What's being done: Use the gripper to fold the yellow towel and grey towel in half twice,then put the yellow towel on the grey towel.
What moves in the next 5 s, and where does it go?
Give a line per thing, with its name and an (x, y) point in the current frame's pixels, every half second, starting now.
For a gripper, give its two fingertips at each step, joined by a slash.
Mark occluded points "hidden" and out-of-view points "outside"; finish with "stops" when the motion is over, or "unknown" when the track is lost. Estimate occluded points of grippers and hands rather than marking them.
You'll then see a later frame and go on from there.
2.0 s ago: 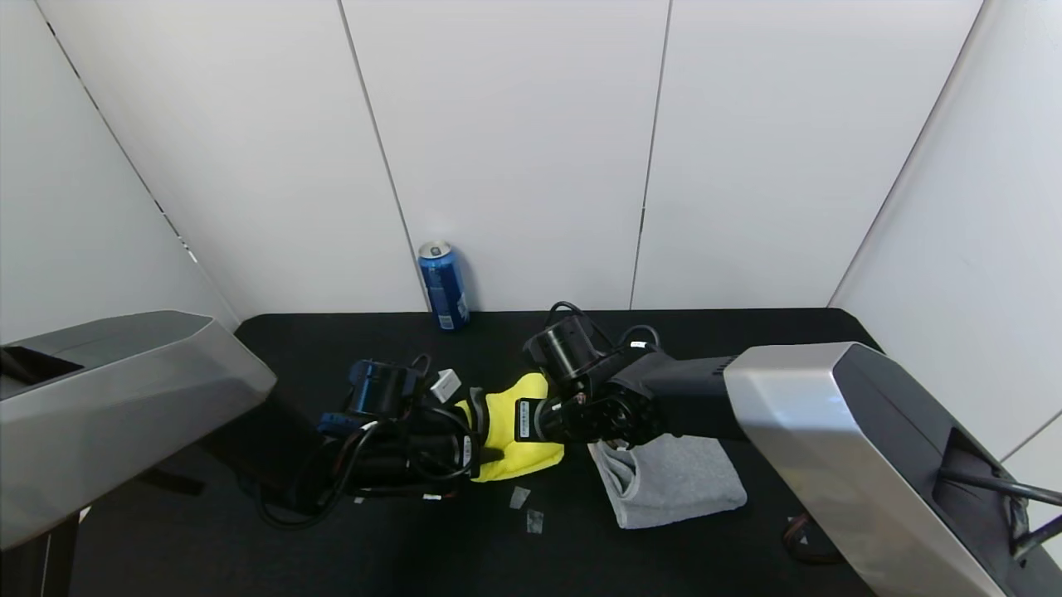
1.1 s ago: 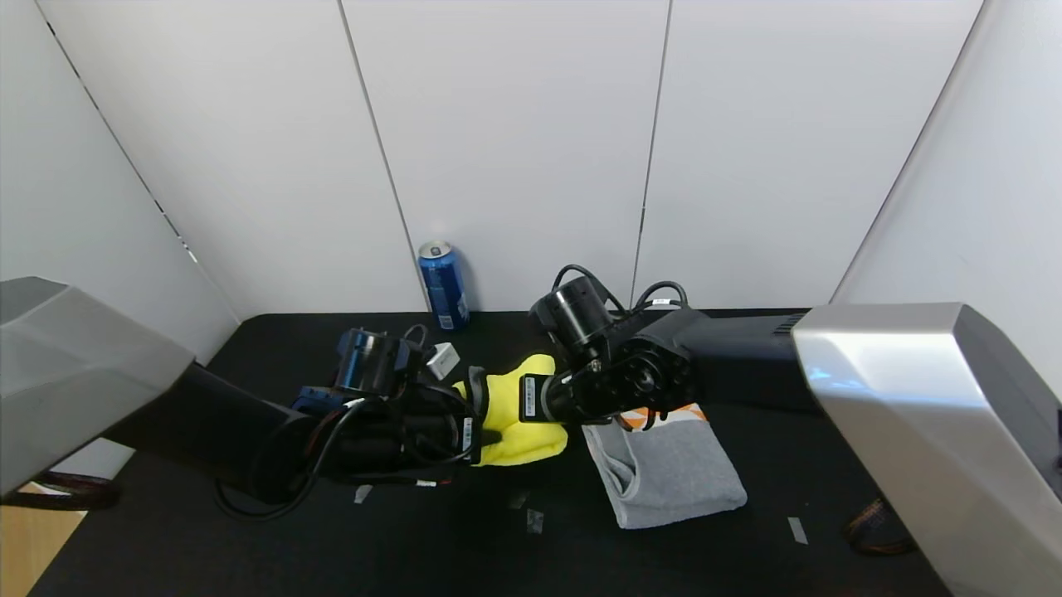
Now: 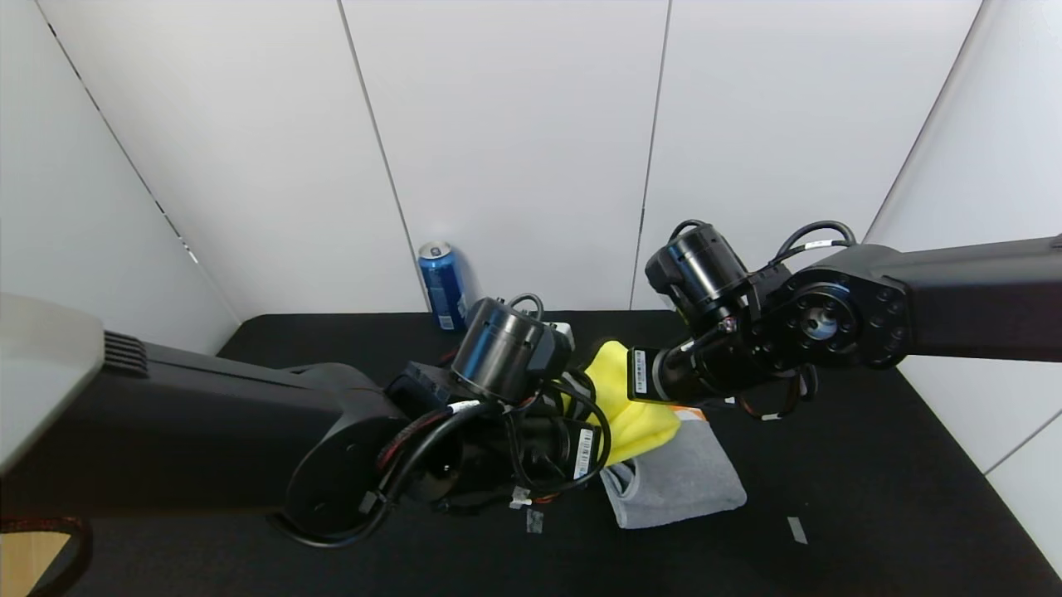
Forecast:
yellow towel: (611, 408) (649, 408) (669, 414) (672, 433) (664, 449) (658, 453) stops
robot's left gripper: (568, 436)/(576, 438) (604, 437)/(612, 439) (625, 440)/(634, 442) (635, 462)/(642, 465) (626, 479)/(634, 481) (620, 484)/(628, 486) (607, 485)/(629, 492) (592, 471)/(653, 491) (584, 449)/(656, 468) (556, 417)/(634, 432) (516, 406)/(603, 421)
robot's right gripper: (653, 384)/(658, 385) (692, 383)/(697, 384) (721, 387)/(726, 388) (723, 404)/(727, 405) (718, 429)/(722, 430) (717, 435)/(721, 436) (703, 436)/(733, 442) (689, 424)/(749, 437) (688, 408)/(755, 424) (692, 388)/(763, 406) (711, 382)/(788, 401)

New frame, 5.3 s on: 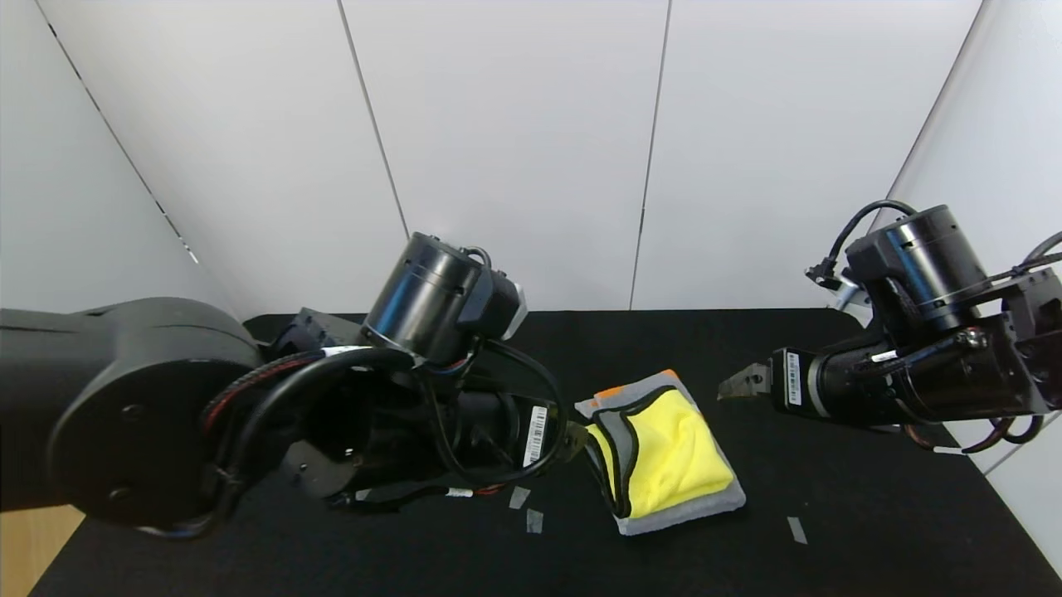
robot's left gripper: (484, 410)/(576, 427) (421, 427)/(519, 448) (291, 434)/(397, 458) (150, 473)/(268, 499) outside/(106, 589) outside outside outside outside outside outside
robot's right gripper: (733, 386)/(814, 404) (795, 398)/(890, 407) (874, 423)/(985, 424) (955, 444)/outside (1043, 488)/outside outside outside outside outside outside outside

